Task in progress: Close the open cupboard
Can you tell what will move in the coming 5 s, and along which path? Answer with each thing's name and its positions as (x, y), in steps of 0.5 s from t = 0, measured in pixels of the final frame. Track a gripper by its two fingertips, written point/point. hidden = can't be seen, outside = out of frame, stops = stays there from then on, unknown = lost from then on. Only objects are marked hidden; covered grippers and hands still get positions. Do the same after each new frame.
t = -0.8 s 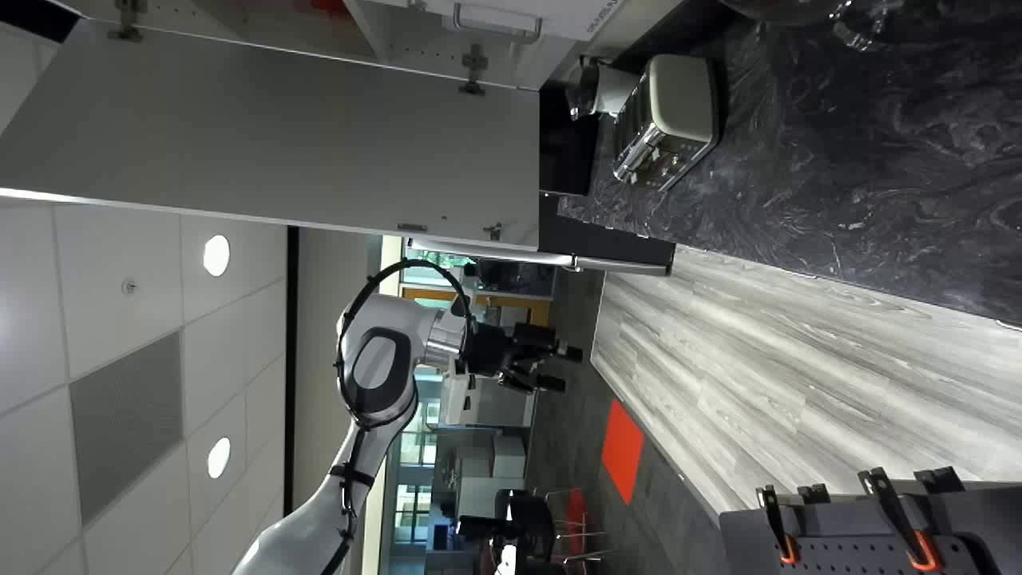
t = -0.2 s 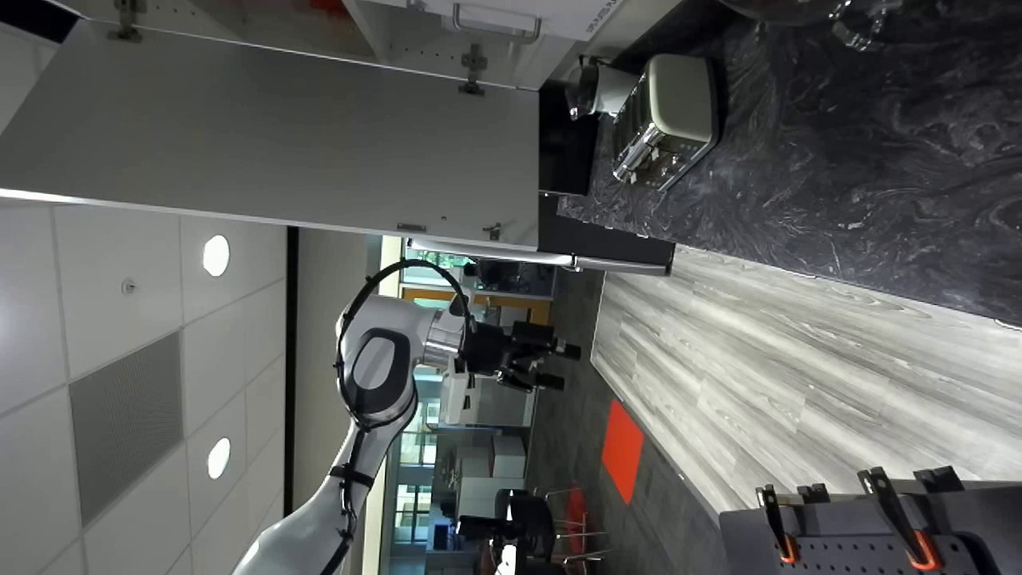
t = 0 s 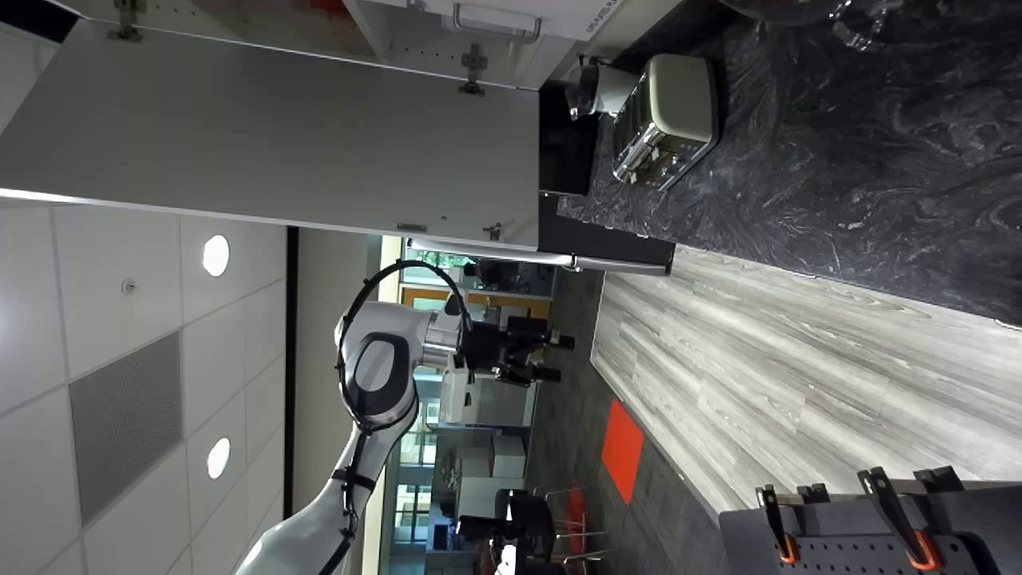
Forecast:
gripper: (574, 345)/(561, 376) (548, 312)/(548, 348) (511, 289)/(524, 323) (476, 280)/(504, 309) (428, 262)/(467, 282) (438, 262)/(476, 283) (435, 261)/(468, 278) (431, 252)/(442, 257) (429, 242)/(430, 242) (419, 227)/(419, 227) (408, 211)/(408, 211)

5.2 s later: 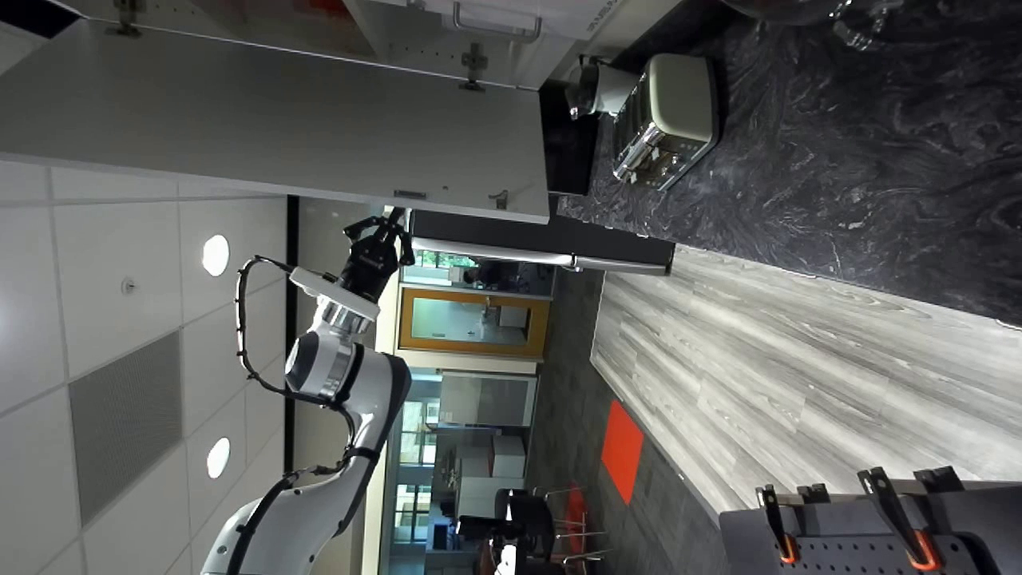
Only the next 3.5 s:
white cupboard door: (289, 120) (287, 103) (287, 83) (288, 64) (291, 49) (293, 40) stops
gripper: (402, 201)/(403, 201) (403, 169)/(404, 170) (423, 125)/(423, 125) (418, 91)/(419, 92) (408, 56)/(409, 56) (409, 24)/(409, 25) (407, 47)/(407, 48) (426, 157)/(426, 158)

